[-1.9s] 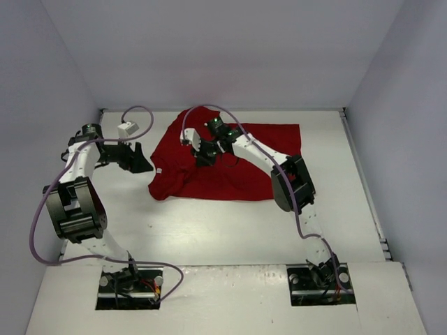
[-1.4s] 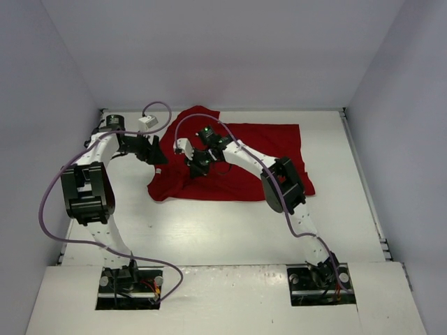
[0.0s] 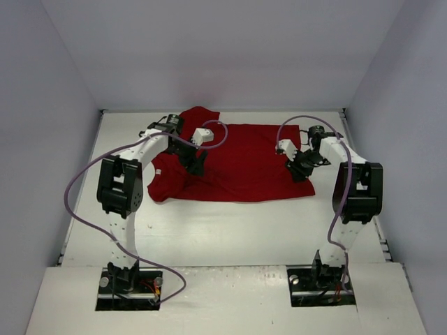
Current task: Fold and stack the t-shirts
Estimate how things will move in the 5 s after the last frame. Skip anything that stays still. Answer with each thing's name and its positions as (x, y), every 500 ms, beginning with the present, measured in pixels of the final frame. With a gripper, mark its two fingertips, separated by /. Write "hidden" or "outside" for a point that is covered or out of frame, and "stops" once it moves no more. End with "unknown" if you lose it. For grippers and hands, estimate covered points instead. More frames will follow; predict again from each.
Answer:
robot's left gripper: (197, 165)/(204, 175) (200, 162)/(206, 173) (195, 168)/(201, 177) (192, 168)/(198, 177) (192, 167)/(198, 178) (191, 166)/(198, 176) (189, 165)/(196, 175) (189, 161)/(195, 169) (192, 167)/(195, 173) (194, 164)/(194, 165) (195, 158)/(196, 159)
robot's right gripper: (294, 180)/(296, 176) (302, 177)/(303, 176) (303, 177)/(303, 176) (303, 168)/(304, 164) (301, 181)/(303, 171) (301, 179)/(301, 175) (302, 176)/(302, 175) (304, 173)/(304, 171) (305, 173)/(305, 172) (306, 176)/(307, 175) (312, 173)/(312, 172)

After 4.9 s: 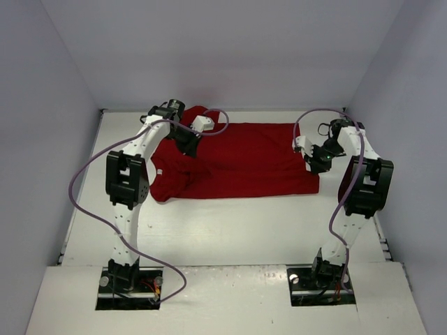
red t-shirt: (228, 158) (228, 158) (228, 158) (228, 158) (228, 158) (228, 158) (228, 160) (231, 165) (235, 173) stops
robot's left gripper: (195, 157)/(196, 158) (193, 161)/(194, 162) (182, 141)/(192, 151) (169, 113)/(183, 117) (169, 129)/(183, 135) (162, 174)/(170, 185) (160, 180)/(167, 191) (158, 189)/(164, 201) (159, 177)/(168, 191) (177, 101)/(190, 109) (189, 114)/(203, 114)
robot's right gripper: (312, 174)/(312, 173) (308, 171)/(309, 169) (304, 154)/(309, 140) (289, 131)/(297, 124) (287, 153)/(291, 147) (294, 177)/(294, 176) (295, 180)/(295, 178) (302, 189)/(302, 187) (301, 189)/(301, 184) (299, 133)/(303, 129) (297, 154)/(301, 152)

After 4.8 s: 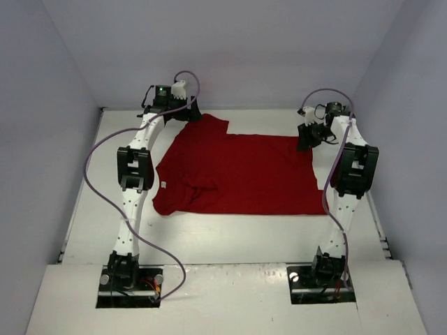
red t-shirt: (235, 174) (235, 174) (235, 174) (235, 174) (235, 174) (234, 173) (234, 172) (236, 180) (237, 189) stops
robot's left gripper: (189, 117)/(202, 119) (186, 107)/(200, 107) (187, 119)/(201, 119) (199, 123)/(209, 123) (196, 121)/(202, 121) (188, 123)/(188, 123) (186, 112)/(186, 112) (177, 157)/(178, 158) (171, 177)/(172, 177) (166, 189)/(169, 205) (171, 158)/(177, 169)
robot's right gripper: (297, 152)/(300, 150) (298, 157)/(302, 155) (304, 133)/(311, 131) (302, 144)/(309, 143) (302, 141)/(303, 141) (301, 141)/(302, 141) (307, 127)/(308, 127) (315, 167)/(315, 166) (320, 179)/(321, 178) (325, 189)/(330, 177) (318, 157)/(322, 151)

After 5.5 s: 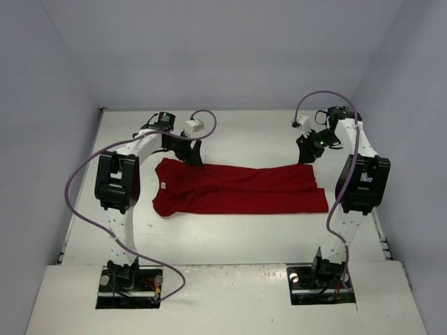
red t-shirt: (237, 190) (237, 190) (237, 190) (237, 190) (237, 190) (237, 189) (236, 185) (232, 182) (219, 181) stops
robot's left gripper: (196, 160)/(203, 166) (199, 168)/(204, 172) (199, 174)/(201, 176) (197, 168)/(198, 169) (198, 207)/(201, 220) (180, 171)/(189, 177) (179, 176)/(186, 176) (194, 142)/(204, 143) (197, 132)/(214, 134) (163, 94)/(185, 98) (159, 143)/(181, 146)
robot's right gripper: (299, 164)/(302, 159) (301, 165)/(304, 161) (301, 169)/(305, 164) (302, 170)/(305, 165) (301, 168)/(304, 164) (297, 175)/(298, 174) (307, 186)/(307, 185) (285, 199)/(285, 197) (235, 207)/(234, 205) (246, 195)/(246, 194) (257, 208)/(257, 207)

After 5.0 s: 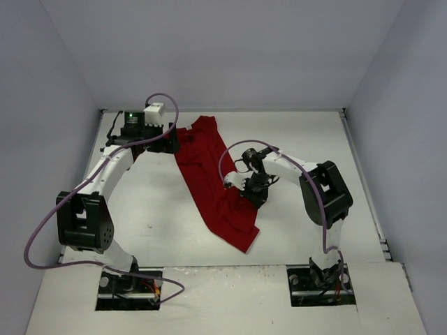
robot's left gripper: (159, 143)/(181, 146) (155, 143)/(177, 147) (156, 144)/(178, 148) (151, 145)/(173, 147) (160, 156)/(180, 155) (189, 149)/(201, 151) (201, 141)/(217, 146) (190, 128)/(208, 139) (196, 212)/(190, 240) (213, 239)/(197, 252) (223, 240)/(210, 249)
robot's right gripper: (257, 208)/(257, 207) (252, 203)/(252, 202) (252, 210)/(252, 209) (249, 221)/(249, 220) (223, 241)/(223, 239) (248, 185)/(249, 184) (257, 190)/(258, 189) (272, 204)/(272, 202) (274, 230)/(268, 223) (273, 242)/(267, 236) (268, 241)/(263, 235)

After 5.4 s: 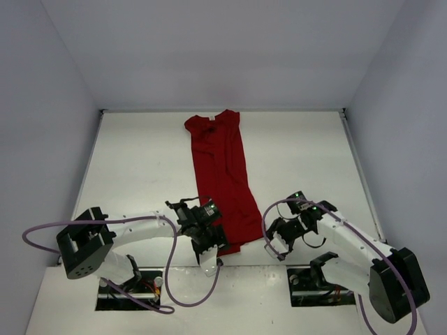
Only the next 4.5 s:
robot's left gripper: (224, 240)/(211, 248) (226, 245)/(211, 253) (225, 251)/(211, 258) (221, 254)/(216, 256) (223, 253)/(205, 263) (218, 254)/(204, 261) (216, 255)/(212, 257) (209, 255)/(207, 256) (206, 251)/(205, 252) (207, 189)/(207, 190)
robot's right gripper: (268, 242)/(263, 235) (263, 236)/(258, 230) (260, 232)/(258, 230) (260, 233)/(259, 232) (259, 237)/(258, 236) (259, 238)/(258, 237) (259, 237)/(258, 236) (258, 236)/(257, 235) (250, 237)/(249, 235) (236, 189)/(235, 187)

